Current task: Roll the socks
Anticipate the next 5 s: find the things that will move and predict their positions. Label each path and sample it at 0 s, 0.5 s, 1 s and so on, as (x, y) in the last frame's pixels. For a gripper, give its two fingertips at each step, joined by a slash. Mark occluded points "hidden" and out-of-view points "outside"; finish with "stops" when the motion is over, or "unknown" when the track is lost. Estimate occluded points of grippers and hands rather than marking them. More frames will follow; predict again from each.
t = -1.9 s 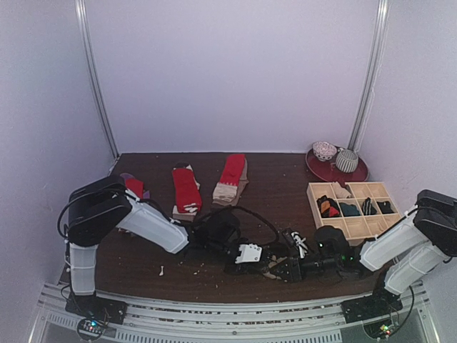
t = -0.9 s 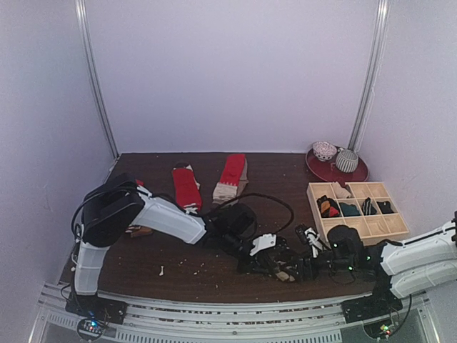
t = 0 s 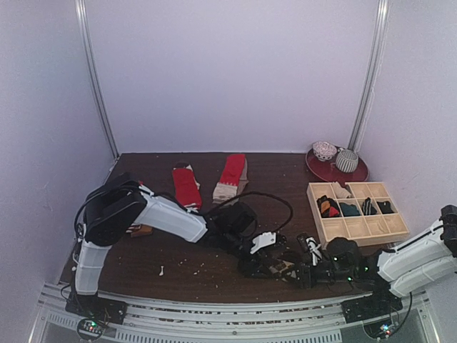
brown argyle socks: (286, 267) (286, 267) (286, 267) (286, 267) (287, 267) (287, 267) (283, 269) (258, 267) (242, 267) stops
left gripper: (273, 276)/(277, 265) (256, 274)/(257, 270) (265, 279)/(275, 255) (270, 276)/(277, 258) (275, 273)/(280, 261) (280, 269)/(282, 264) (275, 272)/(281, 261) (245, 287)/(251, 263) (230, 295)/(234, 264) (236, 283)/(239, 262) (241, 275)/(244, 259)
right gripper: (286, 278)/(289, 269) (288, 277)/(291, 269) (288, 277)/(291, 269) (288, 277)/(291, 269) (288, 277)/(291, 269) (288, 277)/(291, 269) (283, 278)/(286, 269) (258, 278)/(258, 272) (243, 277)/(241, 274) (245, 277)/(242, 273) (247, 277)/(245, 273)

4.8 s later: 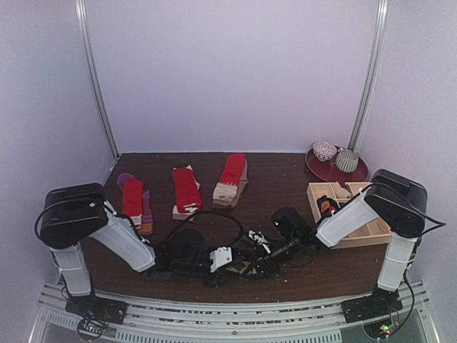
left gripper: (240, 276)/(243, 260) (243, 274)/(245, 257) (248, 271)/(248, 265) (249, 270)/(248, 266) (239, 266)/(238, 263) (226, 262)/(226, 260) (238, 261)/(238, 253) (242, 270)/(242, 251) (242, 264)/(243, 257) (239, 262)/(240, 257) (238, 262)/(239, 257)
right gripper: (246, 277)/(243, 273) (248, 277)/(247, 272) (263, 266)/(261, 261) (256, 270)/(259, 259) (254, 270)/(255, 260) (254, 269)/(252, 262) (255, 269)/(251, 262) (255, 268)/(252, 262) (255, 268)/(252, 262) (258, 254)/(255, 249) (254, 263)/(251, 254)

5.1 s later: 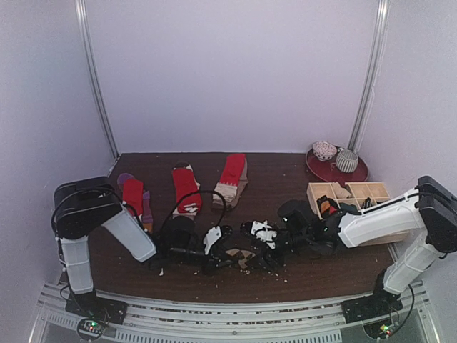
brown argyle socks: (241, 258) (240, 257) (240, 257) (241, 257) (241, 256) (242, 252) (275, 214) (307, 191) (327, 181) (326, 182) (323, 185)
left gripper: (238, 262)/(239, 257) (237, 262)/(238, 257) (237, 262)/(238, 257) (238, 262)/(239, 257) (238, 262)/(239, 257) (235, 268)/(233, 265) (218, 243)/(215, 241) (210, 217)/(206, 215) (208, 201)/(203, 200) (211, 202)/(206, 200) (212, 203)/(207, 202)
right gripper: (252, 268)/(250, 257) (245, 267)/(244, 257) (242, 265)/(241, 257) (246, 263)/(245, 258) (246, 262)/(244, 258) (248, 259)/(246, 254) (280, 222)/(278, 216) (311, 199)/(309, 193) (331, 188)/(329, 183) (329, 188)/(327, 183) (327, 190)/(324, 185)

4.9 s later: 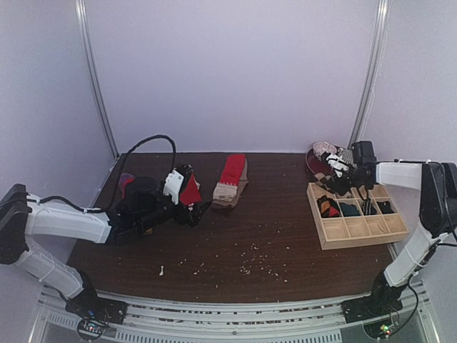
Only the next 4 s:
brown argyle socks: (324, 182) (321, 189) stops
left gripper: (212, 202)/(207, 201) (213, 204)/(208, 203) (213, 204)/(208, 203) (212, 206)/(208, 204) (212, 207)/(208, 206) (211, 207)/(206, 206) (210, 208)/(206, 206) (207, 203)/(203, 202) (194, 190)/(190, 188)
right gripper: (328, 188)/(326, 183) (324, 194)/(322, 189) (322, 196)/(320, 191) (321, 196)/(319, 191) (322, 195)/(320, 190) (324, 191)/(322, 186) (325, 193)/(323, 188) (325, 191)/(323, 186) (333, 170)/(331, 165)

